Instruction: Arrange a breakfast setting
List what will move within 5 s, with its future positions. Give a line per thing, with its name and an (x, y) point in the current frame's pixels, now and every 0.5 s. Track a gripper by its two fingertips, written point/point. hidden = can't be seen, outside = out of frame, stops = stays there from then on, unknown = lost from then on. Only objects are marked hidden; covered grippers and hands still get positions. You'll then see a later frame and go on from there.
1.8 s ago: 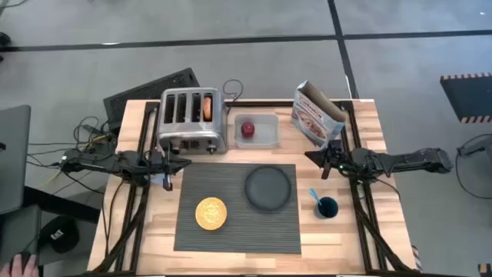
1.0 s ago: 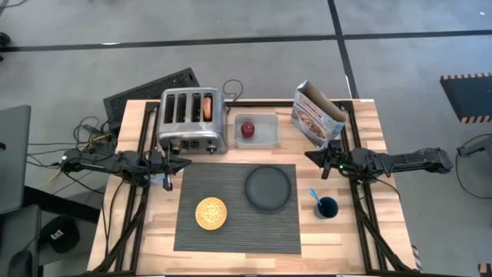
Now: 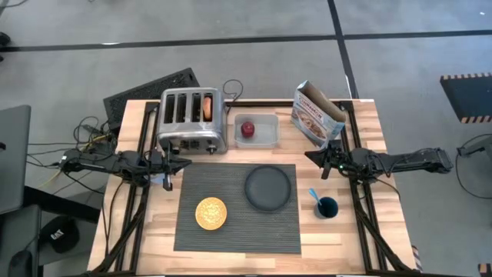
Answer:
robot's left gripper: (192, 163)/(192, 163) (191, 162)/(191, 162) (191, 158)/(191, 158) (206, 157)/(206, 157) (227, 158)/(227, 158) (231, 156)/(231, 156) (228, 153)/(228, 153) (204, 153)/(204, 153) (189, 147)/(189, 147) (179, 140)/(179, 140) (170, 136)/(171, 138)

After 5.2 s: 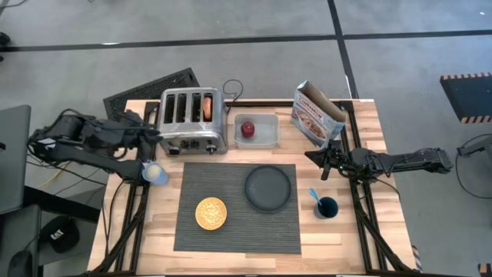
light blue cup with white contents: (155, 174) (155, 174) (155, 174) (155, 174) (158, 174) (163, 172) (168, 171) (173, 169) (171, 182) (169, 185) (169, 186)
robot's left gripper: (159, 134)/(162, 139) (154, 159)/(159, 163) (153, 170)/(158, 174) (152, 174)/(157, 178) (155, 174)/(158, 177) (159, 174)/(159, 175) (168, 173)/(168, 173) (171, 175)/(171, 175) (172, 190)/(172, 190) (173, 193)/(173, 193) (170, 189)/(173, 194)

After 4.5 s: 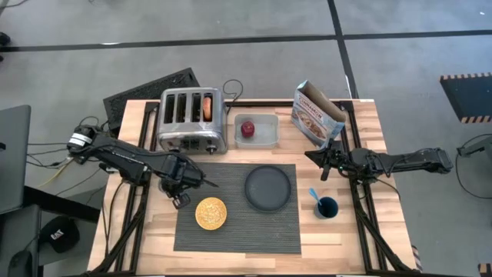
robot's left gripper: (173, 193)/(173, 193) (170, 189)/(173, 194) (220, 164)/(221, 171) (242, 167)/(241, 174) (242, 162)/(242, 169) stops
robot's right gripper: (305, 153)/(306, 152) (305, 153)/(306, 153) (305, 152)/(306, 151) (312, 148)/(312, 148) (345, 126)/(345, 125) (346, 132)/(352, 125) (338, 131)/(348, 119) (334, 132)/(344, 120) (333, 125)/(346, 114) (326, 125)/(337, 115) (329, 120)/(331, 118)

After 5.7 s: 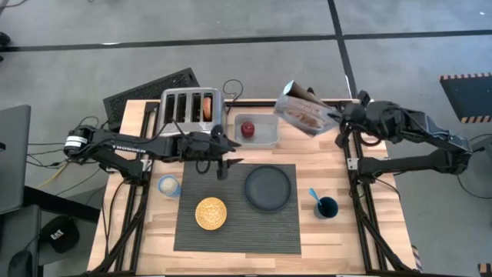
blue cereal box: (306, 110) (290, 133) (274, 145) (268, 149) (268, 148) (264, 140) (254, 127) (249, 121) (248, 122) (245, 122) (245, 125)
robot's left gripper: (241, 145)/(243, 158) (245, 132)/(249, 147) (247, 133)/(250, 149) (248, 148)/(248, 150) (248, 148)/(248, 148) (241, 141)/(241, 141) (227, 127)/(227, 127) (222, 124)/(222, 124) (221, 125)/(221, 125) (219, 125)/(219, 125) (217, 129)/(217, 129)
robot's right gripper: (327, 114)/(328, 114) (315, 132)/(315, 132) (299, 147)/(299, 146) (293, 148)/(293, 148) (294, 147)/(295, 137) (315, 146)/(316, 131) (301, 152)/(303, 138) (283, 145)/(287, 131) (280, 154)/(282, 133) (270, 148)/(272, 127) (269, 141)/(271, 121)

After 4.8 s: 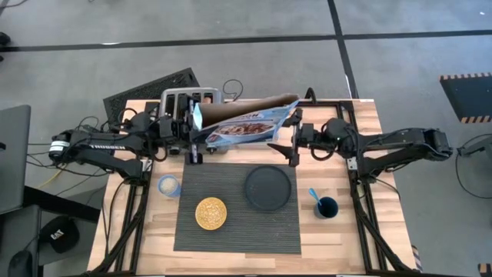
blue cereal box: (244, 122) (245, 129) (246, 129) (246, 129) (250, 126) (254, 123) (255, 124) (253, 128) (258, 129) (238, 125) (238, 121)
robot's left gripper: (218, 124)/(218, 124) (216, 131)/(216, 131) (216, 131)/(216, 131) (219, 131)/(219, 131) (218, 130)/(218, 130) (227, 125)/(227, 128) (236, 126)/(239, 138) (243, 138)/(243, 139) (241, 138)/(241, 138) (234, 135)/(234, 135) (235, 132)/(235, 132)
robot's right gripper: (268, 145)/(270, 125) (269, 137)/(272, 117) (263, 143)/(264, 123) (263, 141)/(263, 124) (260, 143)/(260, 129) (269, 136)/(269, 133) (277, 140)/(277, 137) (276, 142)/(275, 139) (283, 145)/(282, 130) (289, 144)/(288, 127) (285, 142)/(285, 124)

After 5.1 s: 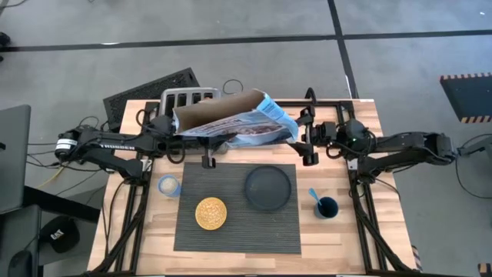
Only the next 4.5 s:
blue cereal box: (238, 120) (241, 119) (244, 117) (244, 112) (241, 117) (242, 118) (243, 120) (251, 126) (260, 134) (268, 141)
robot's left gripper: (236, 133)/(236, 133) (239, 131)/(239, 131) (239, 130)/(239, 130) (239, 131)/(239, 131) (240, 132)/(240, 132) (238, 133)/(238, 133) (239, 134)/(239, 134) (230, 131)/(230, 137) (200, 130)/(201, 137) (197, 129)/(198, 135)
robot's right gripper: (286, 140)/(285, 122) (288, 142)/(287, 119) (288, 141)/(287, 119) (288, 132)/(287, 123) (288, 133)/(288, 121) (275, 137)/(274, 119) (280, 133)/(279, 123) (286, 133)/(285, 125) (301, 141)/(300, 134) (306, 146)/(305, 139)

